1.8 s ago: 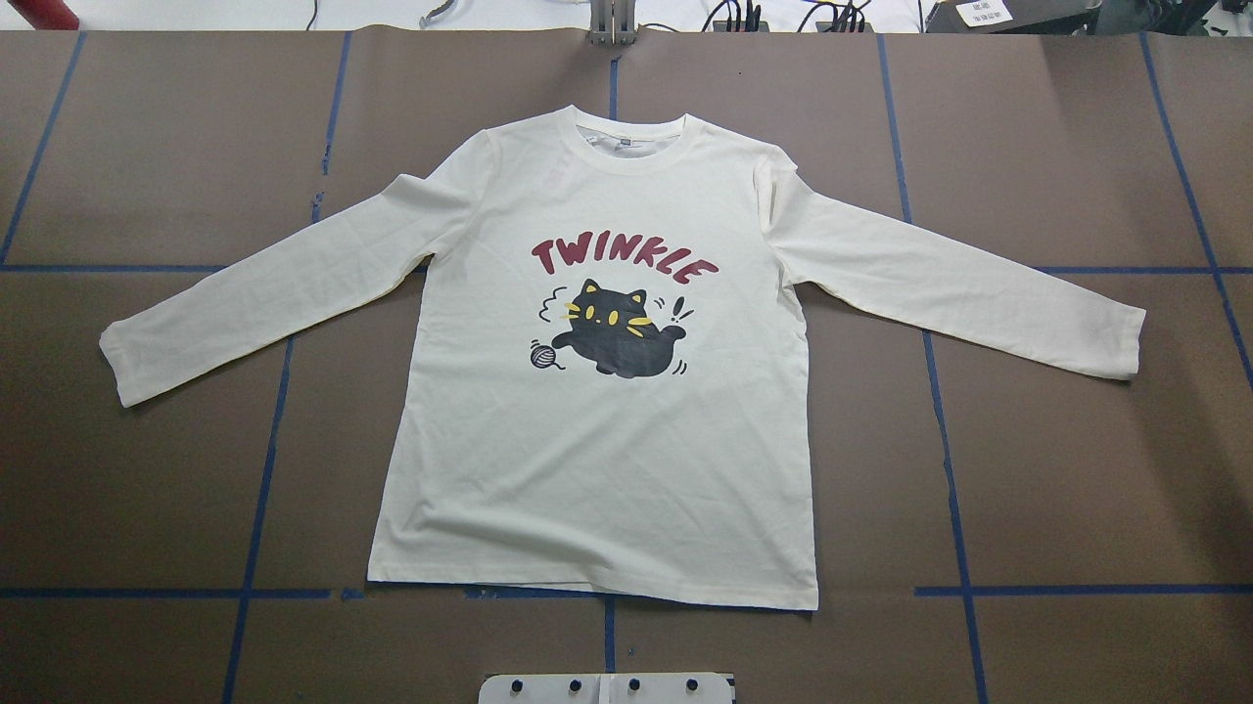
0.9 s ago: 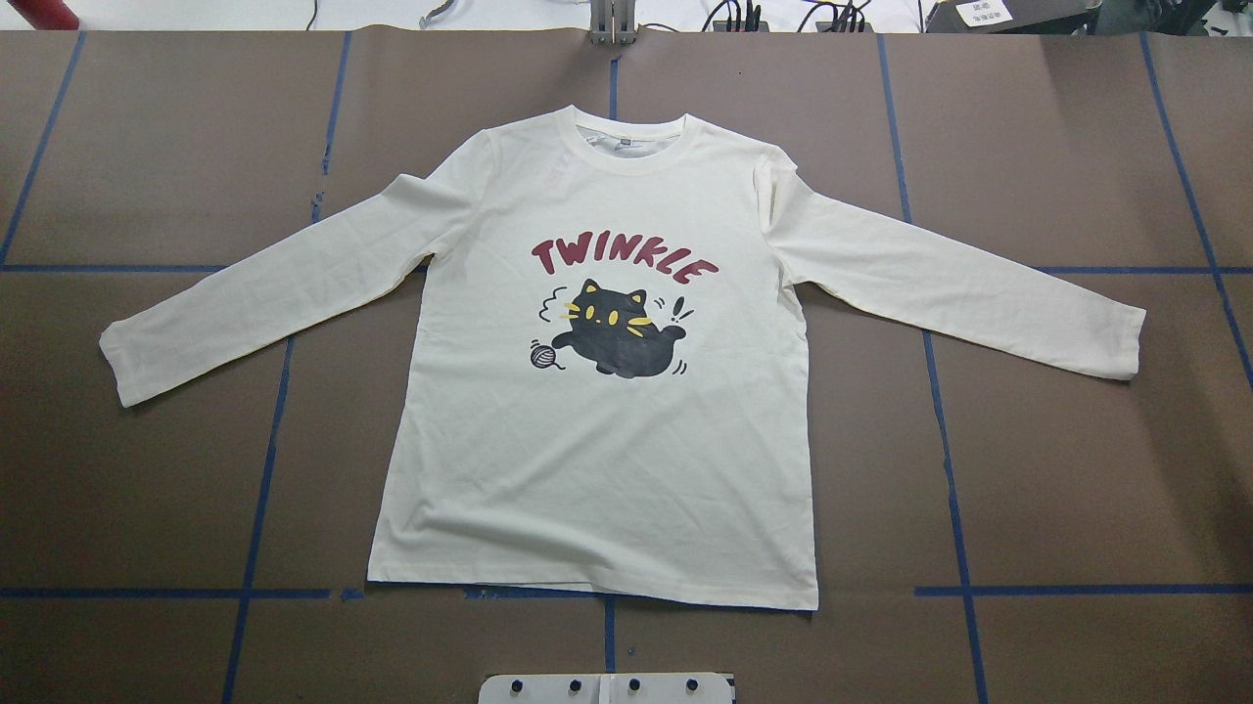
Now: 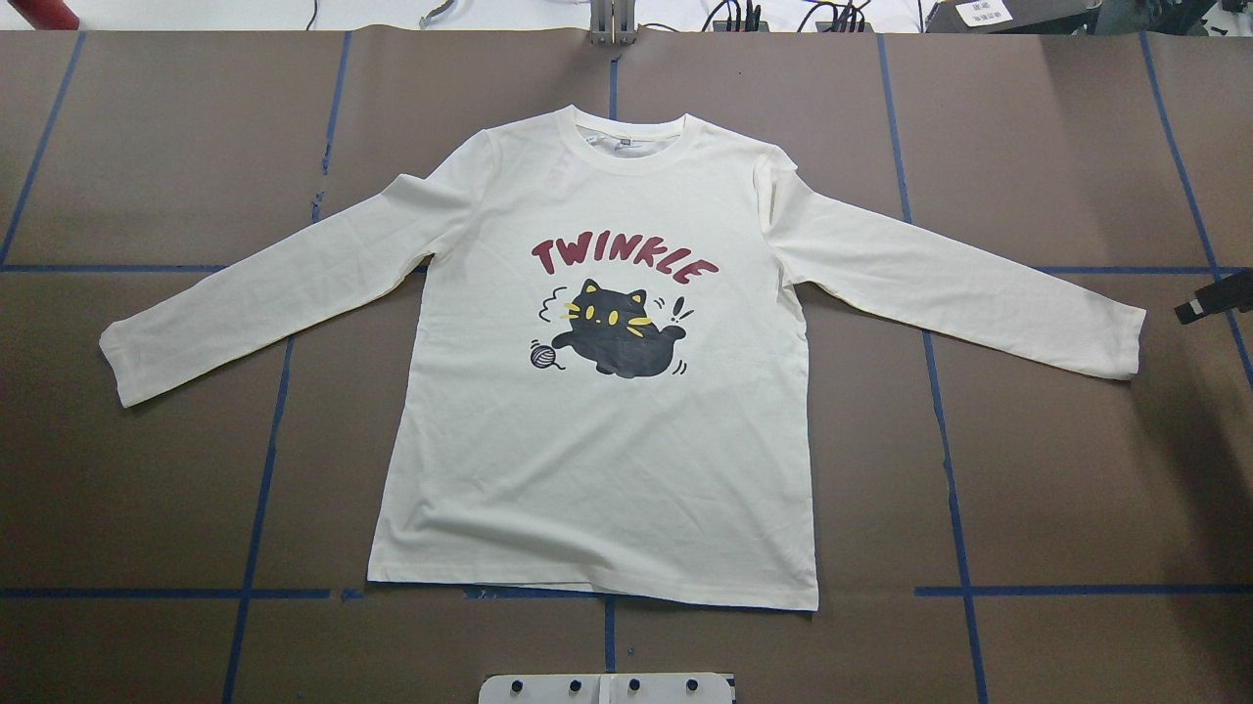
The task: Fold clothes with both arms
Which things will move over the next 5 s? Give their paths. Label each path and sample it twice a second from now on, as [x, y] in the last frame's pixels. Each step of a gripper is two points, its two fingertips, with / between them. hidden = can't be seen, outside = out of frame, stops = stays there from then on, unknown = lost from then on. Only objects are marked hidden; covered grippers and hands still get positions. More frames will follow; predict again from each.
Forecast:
white long-sleeve shirt with cat print: [611, 356] [611, 356] [611, 356] [611, 356] [611, 356] [597, 357] [582, 358] [571, 360] [560, 362] stops
robot's left gripper: outside outside outside outside outside outside outside outside outside outside outside/[61, 319]
robot's right gripper: [1180, 317]/[1234, 306] [1120, 309]/[1172, 302] [1118, 319]/[1159, 315] [1120, 323]/[1142, 320] [1095, 295]/[1096, 295] [901, 295]/[902, 295] [618, 276]/[619, 276] [438, 307]/[440, 307] [416, 320]/[424, 322] [401, 281]/[460, 299] [575, 277]/[650, 307]

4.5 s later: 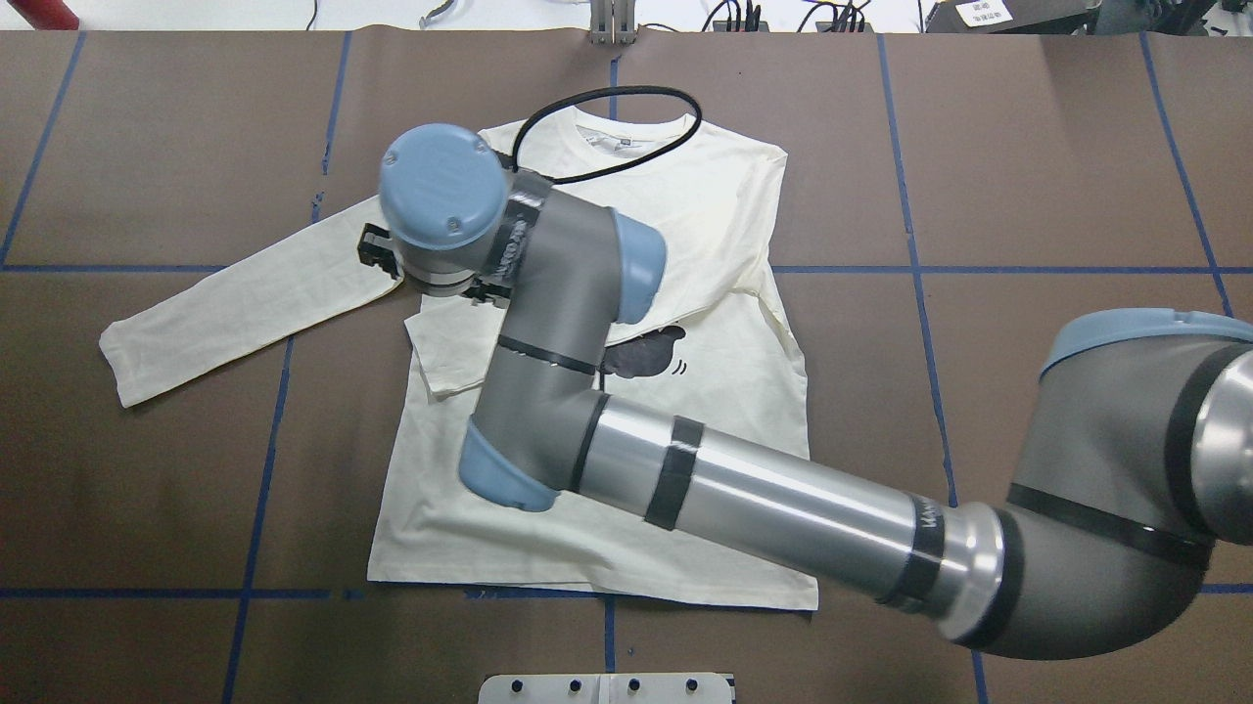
white long-sleeve shirt with cat print: [560, 362] [560, 362] [560, 362] [560, 362] [560, 362] [561, 362] [567, 362] [597, 363] [605, 367] stops
robot's left gripper: outside outside/[66, 318] [56, 325]/[110, 326] [79, 338]/[127, 340] [92, 345]/[129, 347] [123, 339]/[124, 339] [223, 297]/[224, 297] [496, 256]/[498, 255] [726, 311]/[728, 311] [792, 352]/[794, 352] [808, 356]/[810, 355]
robot's right gripper: [407, 278]/[471, 298] [591, 277]/[666, 307] [735, 276]/[809, 306] [753, 284]/[827, 313] [753, 287]/[827, 315] [751, 287]/[825, 315] [776, 297]/[852, 326] [873, 304]/[949, 325] [1038, 303]/[1115, 312] [1064, 311]/[1141, 319] [1065, 312]/[1142, 321]

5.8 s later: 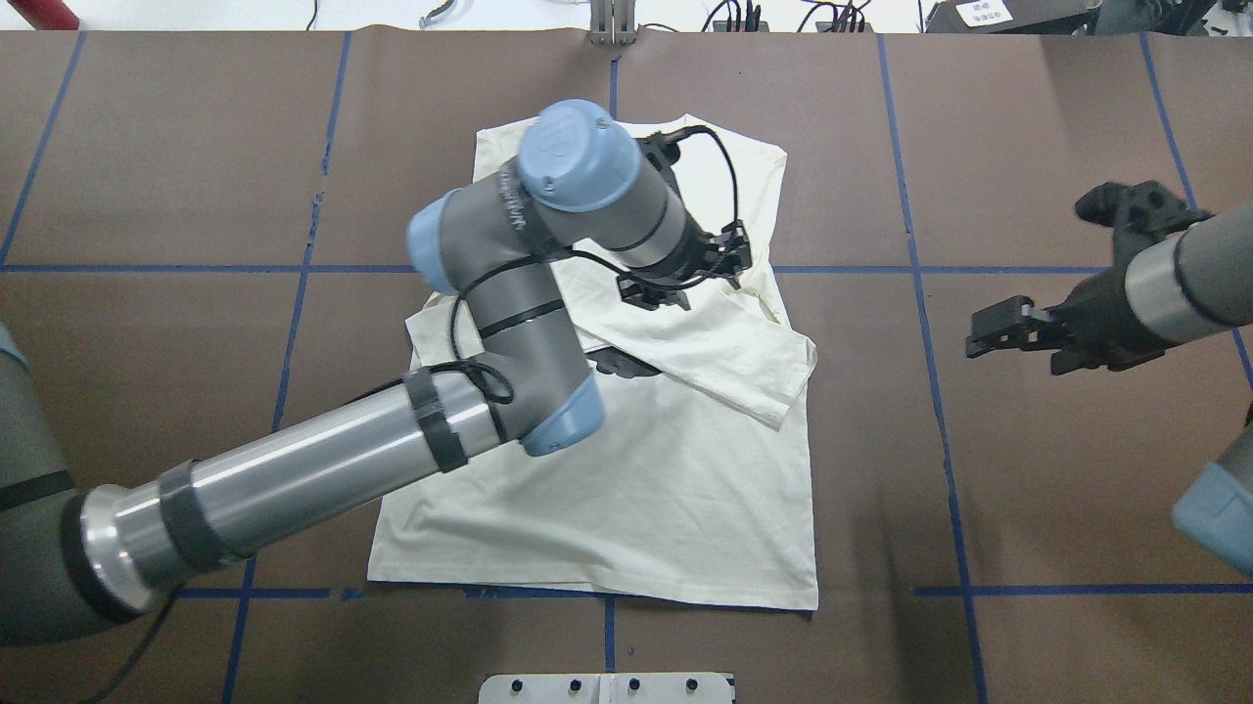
robot's left gripper: [666, 305]/[711, 286] [496, 354]/[542, 344] [461, 368]/[507, 359] [460, 371]/[507, 362] [461, 372]/[507, 362] [456, 379]/[503, 367] [405, 489]/[453, 475] [370, 565]/[416, 551] [361, 573]/[404, 560] [366, 582]/[404, 570] [373, 588]/[400, 579]
robot's right gripper: [945, 363]/[1023, 380] [799, 482]/[870, 513] [769, 561]/[830, 592] [768, 573]/[825, 603] [783, 582]/[819, 602] [796, 596]/[798, 597] [807, 597]/[809, 598] stops

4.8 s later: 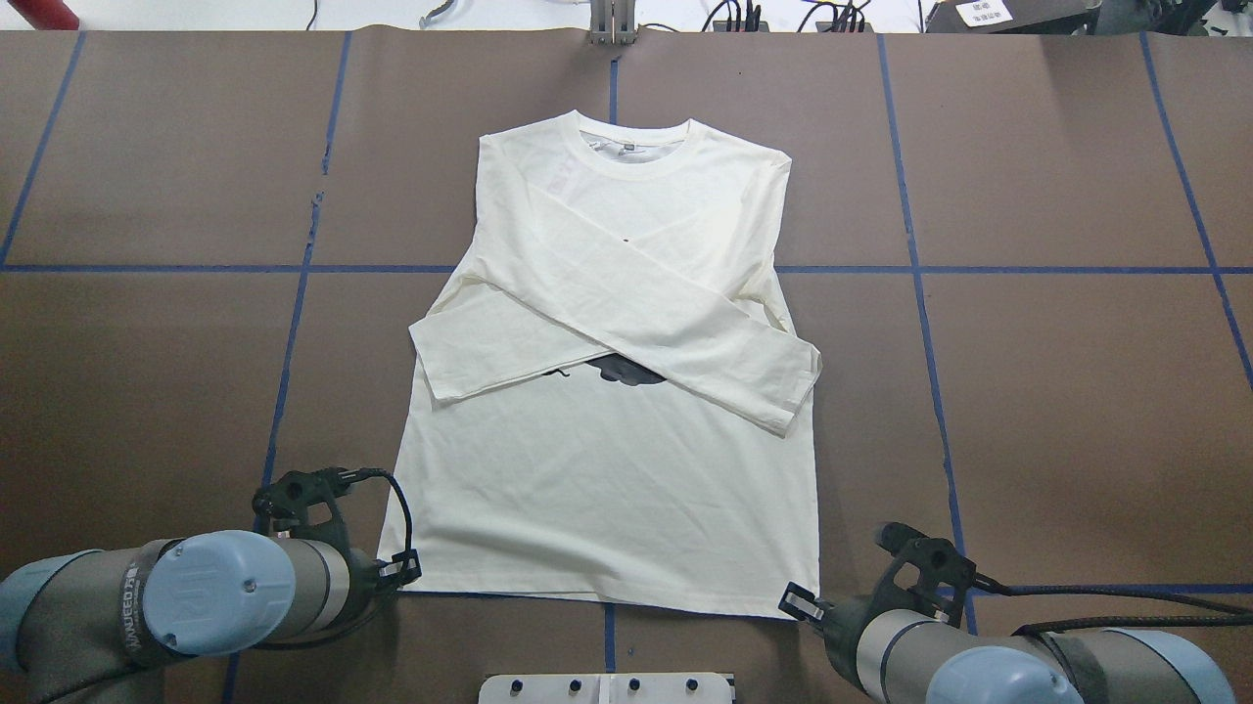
white long-sleeve shirt with cat print: [613, 374] [613, 376] [612, 397] [610, 409] [608, 351] [602, 311] [593, 287] [595, 273] stops
robot's left gripper: [371, 586]/[402, 576] [387, 586]/[388, 585] [381, 639]/[382, 638] [388, 648]/[389, 647] [390, 462]/[392, 462] [376, 305]/[377, 305] [385, 248]/[386, 247] [378, 235]/[379, 235] [375, 231]/[376, 230] [371, 230]/[392, 222] [359, 204]/[393, 191]
robot's right gripper: [805, 605]/[807, 606] [805, 605]/[807, 606] [824, 621]/[826, 622] [829, 603]/[831, 604] [799, 477]/[801, 478] [803, 341]/[805, 342] [780, 240]/[782, 241] [769, 180]/[771, 181] [768, 181]/[770, 182] [753, 178]/[764, 183] [745, 212]/[767, 222]

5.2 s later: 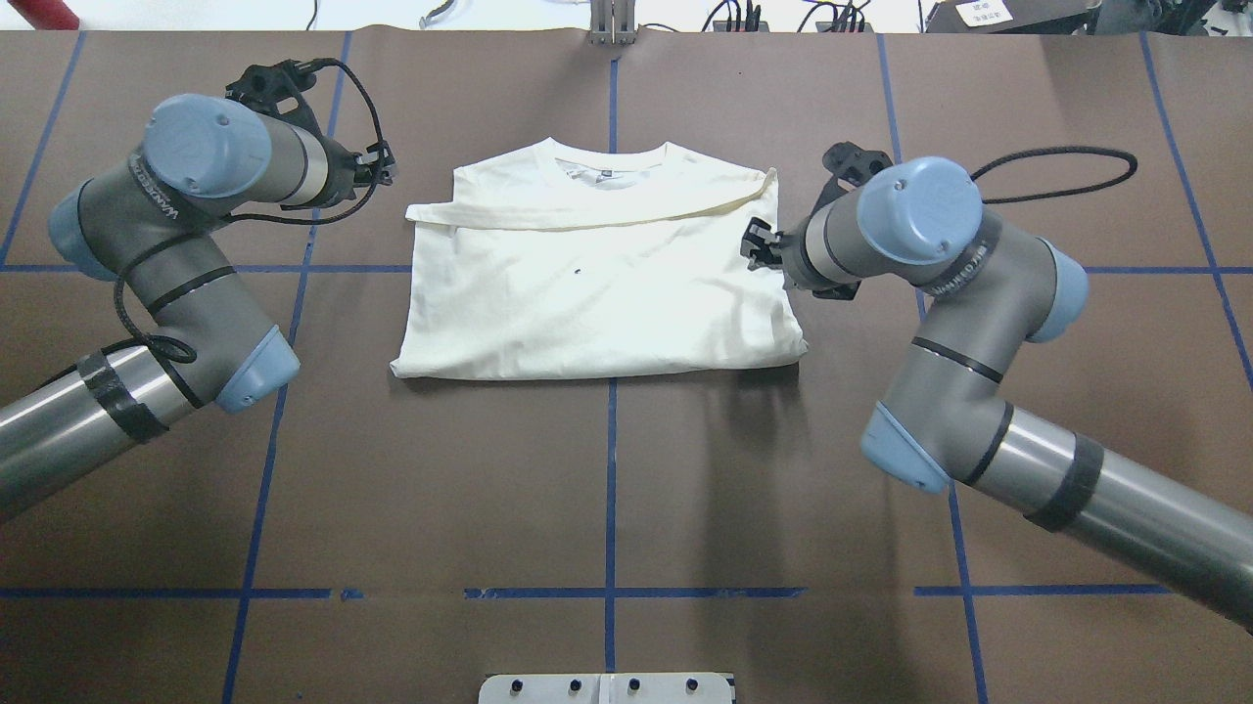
white long-sleeve shirt with cat print: [597, 266] [597, 266] [597, 266] [601, 268] [653, 323] [683, 374] [704, 423] [724, 471] [726, 475] [726, 475] [688, 454]
robot's left gripper: [355, 193]/[388, 180] [351, 187]/[385, 173] [343, 183]/[377, 169] [336, 176]/[371, 162] [341, 172]/[375, 158] [379, 204]/[417, 186] [447, 315]/[485, 291] [495, 418]/[534, 396] [491, 432]/[526, 413] [494, 429]/[515, 417] [462, 334]/[466, 333]
robot's right gripper: [754, 261]/[786, 278] [783, 324]/[814, 345] [777, 343]/[806, 362] [793, 353]/[795, 354] [836, 514]/[838, 516] [834, 688]/[841, 692] [805, 600]/[872, 645] [801, 462]/[864, 519] [795, 444]/[856, 501] stops

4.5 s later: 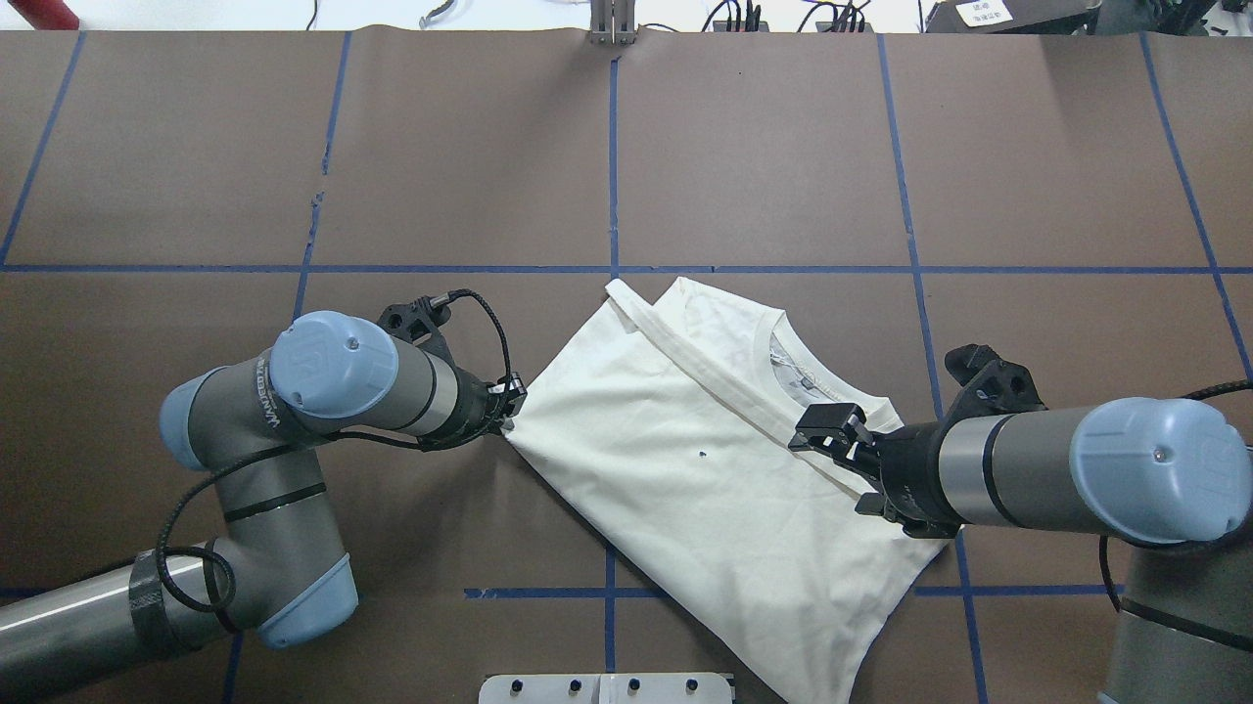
white long-sleeve shirt with cat print: [726, 475] [684, 451] [636, 406] [617, 373] [598, 339] stops
robot's left gripper: [497, 425]/[512, 417] [458, 325]/[462, 324] [480, 188]/[483, 186] [492, 157]/[511, 147] [429, 221]/[462, 204] [421, 227]/[455, 210] stops
robot's right gripper: [795, 443]/[856, 500] [792, 441]/[852, 498] [761, 425]/[820, 482] [726, 416]/[786, 468] [674, 425]/[749, 443] [659, 441]/[732, 430] [658, 450]/[727, 434] [705, 438]/[773, 418] [754, 443]/[824, 418] [709, 447]/[784, 445] [672, 475]/[731, 502]

